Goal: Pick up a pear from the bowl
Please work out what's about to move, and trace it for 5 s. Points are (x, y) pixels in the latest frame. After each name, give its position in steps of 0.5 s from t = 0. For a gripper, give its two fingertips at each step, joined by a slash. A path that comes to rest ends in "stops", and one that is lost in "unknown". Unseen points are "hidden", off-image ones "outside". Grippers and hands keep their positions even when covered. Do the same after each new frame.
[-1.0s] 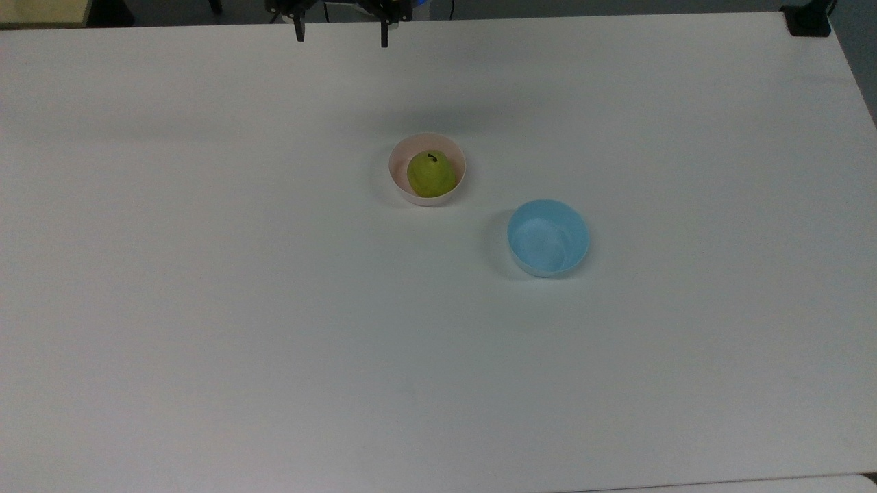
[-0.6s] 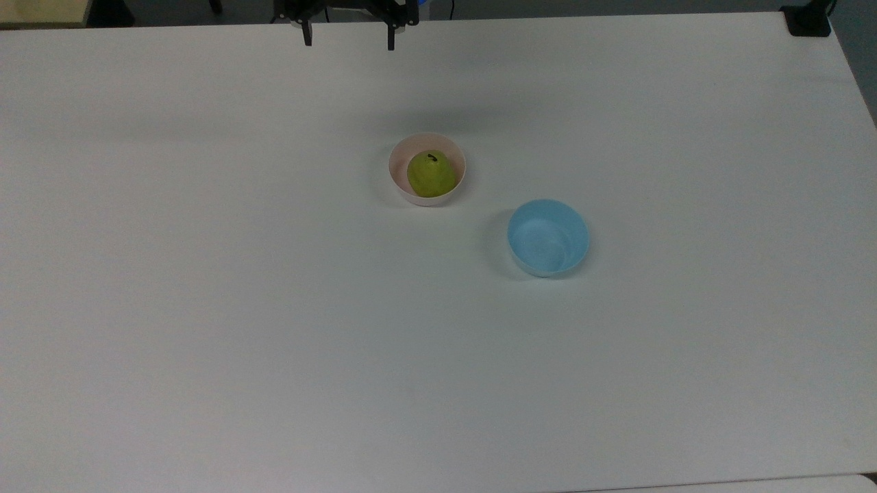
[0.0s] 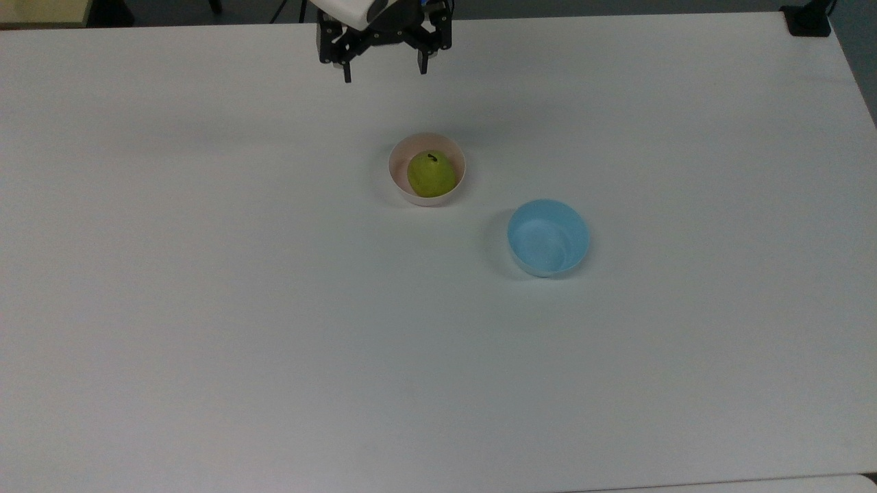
green pear: (430, 174) (430, 174) (430, 174) (433, 173) (434, 173) (424, 141) (345, 130) (277, 152) (252, 170) stops
gripper: (351, 78)/(419, 71) (387, 128)/(446, 112) (402, 159)/(456, 143) (415, 176)/(457, 163) (419, 176)/(453, 166) (410, 144)/(447, 135) (334, 121)/(375, 116) (255, 146)/(295, 145) (230, 163)/(268, 164) (213, 155)/(274, 158) (301, 101)/(371, 107)

